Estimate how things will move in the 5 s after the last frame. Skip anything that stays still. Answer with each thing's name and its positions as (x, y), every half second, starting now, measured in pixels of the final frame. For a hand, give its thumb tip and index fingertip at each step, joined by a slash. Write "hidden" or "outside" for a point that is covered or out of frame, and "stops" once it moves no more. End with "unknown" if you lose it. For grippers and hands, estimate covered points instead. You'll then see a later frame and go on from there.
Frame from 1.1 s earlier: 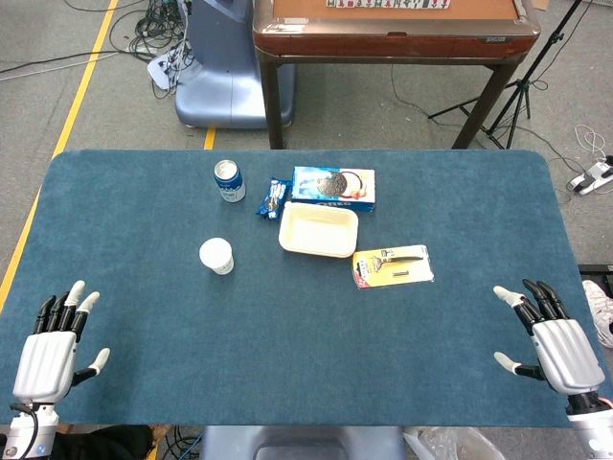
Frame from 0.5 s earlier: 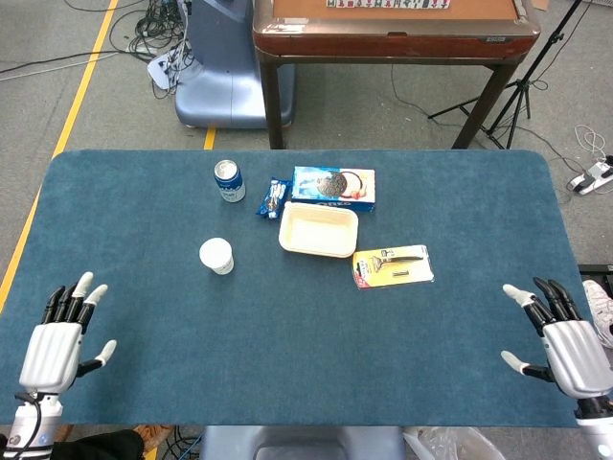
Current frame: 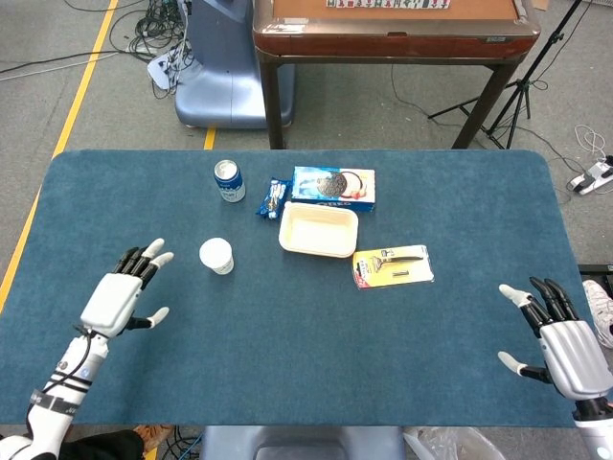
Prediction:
white paper cup: (217, 256) (217, 256) (217, 256) (217, 256) (218, 255) (218, 254) (237, 264) (252, 273) (244, 277) (235, 278) (231, 278)
left robot hand: (166, 310)/(171, 255) (204, 289)/(215, 239) (221, 277)/(231, 229) (220, 273)/(227, 232) (219, 270)/(224, 233) (217, 267)/(221, 232) (232, 275)/(237, 244) (245, 284)/(251, 255) (236, 290)/(241, 254) (222, 290)/(231, 249) (221, 291)/(234, 250)
right robot hand: (500, 354)/(501, 287) (499, 356)/(500, 289) (503, 357)/(504, 290) (507, 357)/(509, 290) stops

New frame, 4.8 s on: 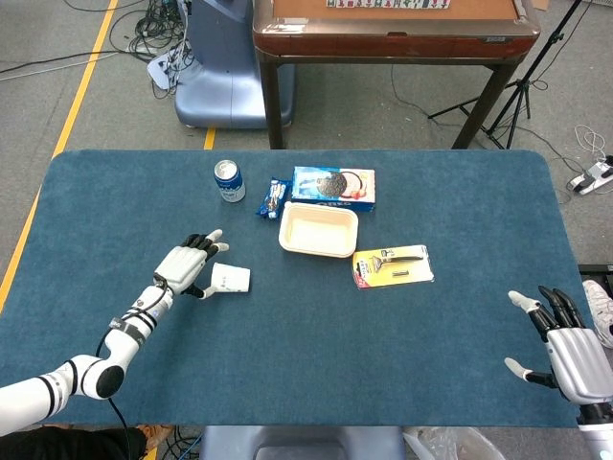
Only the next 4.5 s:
white paper cup: (231, 278) (231, 278) (231, 278) (229, 280) (237, 278) (243, 275) (238, 278) (233, 283) stops
left robot hand: (215, 288)/(227, 246) (230, 294)/(245, 256) (239, 297)/(250, 260) (234, 297)/(247, 262) (241, 293)/(250, 259) (248, 289)/(253, 258) (246, 290)/(250, 257) (235, 292)/(242, 249) (202, 297)/(205, 246) (141, 312)/(135, 260)
right robot hand: (507, 359)/(510, 293) (510, 360)/(514, 294) (511, 361)/(515, 294) (513, 362)/(519, 295) (514, 362)/(520, 295) (514, 361)/(520, 295) (516, 361)/(522, 294) (517, 360)/(524, 293) (513, 358)/(517, 291) (504, 357)/(504, 291)

